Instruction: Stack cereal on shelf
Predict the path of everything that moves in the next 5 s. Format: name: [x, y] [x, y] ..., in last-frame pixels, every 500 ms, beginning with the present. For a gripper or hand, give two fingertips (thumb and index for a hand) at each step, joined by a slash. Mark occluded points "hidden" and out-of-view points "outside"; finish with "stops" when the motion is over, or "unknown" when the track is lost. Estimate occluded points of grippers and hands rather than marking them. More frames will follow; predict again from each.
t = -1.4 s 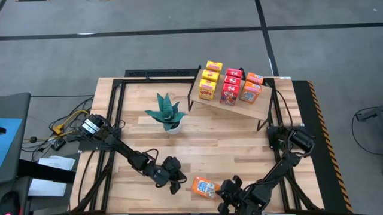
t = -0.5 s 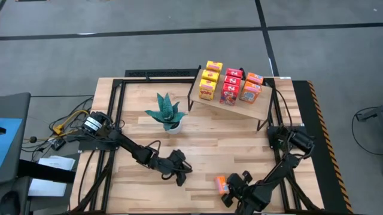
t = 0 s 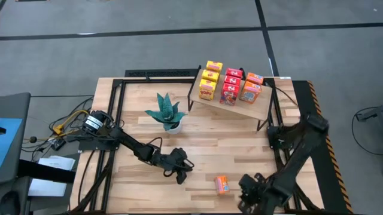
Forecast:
orange cereal box: [222, 185] hidden hidden hidden hidden hidden hidden [241, 120] [245, 105] [247, 99] [253, 105]
robot's left gripper: [192, 170]/[192, 170] [188, 171]/[190, 176] [184, 173]/[187, 180] stops
robot's right gripper: [239, 196]/[242, 191] [233, 187]/[226, 171] [234, 187]/[220, 180] [229, 186]/[215, 182] [228, 185]/[216, 181] [227, 185]/[219, 181] [225, 178]/[220, 172] [239, 130]/[240, 123] [249, 102]/[252, 96] [252, 98]/[255, 93] [257, 105]/[259, 100]

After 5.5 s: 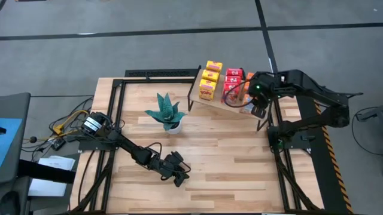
robot's left gripper: [185, 171]/[189, 176] [185, 171]/[189, 177] [185, 171]/[189, 176] [185, 171]/[189, 176] [185, 170]/[190, 176] [185, 170]/[190, 175] [185, 169]/[190, 174] [185, 168]/[190, 173] [185, 168]/[190, 173] [189, 162]/[192, 169] [164, 120]/[167, 127]
robot's right gripper: [252, 103]/[254, 97] [251, 99]/[253, 94] [251, 100]/[254, 92] [251, 98]/[254, 89] [250, 96]/[254, 87] [263, 95]/[265, 93] [264, 102]/[265, 101] [258, 102]/[259, 100] [258, 99]/[258, 99] [258, 99]/[258, 97] [260, 109]/[260, 108]

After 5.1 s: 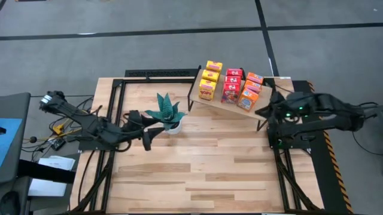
robot's left gripper: [161, 119]/[165, 127] [161, 121]/[165, 128] [159, 119]/[164, 127] [151, 126]/[155, 135] [139, 131]/[138, 140] [139, 137]/[134, 145] [142, 143]/[138, 151] [142, 139]/[140, 146] stops
robot's right gripper: [255, 112]/[256, 111] [254, 105]/[254, 105] [256, 101]/[257, 101] [246, 118]/[246, 117] [261, 113]/[261, 111] [255, 126]/[254, 124] [244, 137]/[244, 136] stops

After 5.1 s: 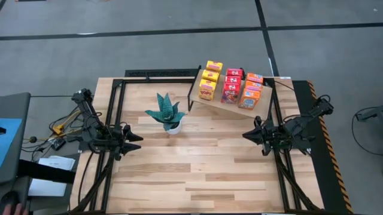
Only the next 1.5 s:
human hand: [1, 214]/[9, 205] [1, 207]/[16, 201] [1, 211]/[14, 194] [1, 199]/[16, 194]

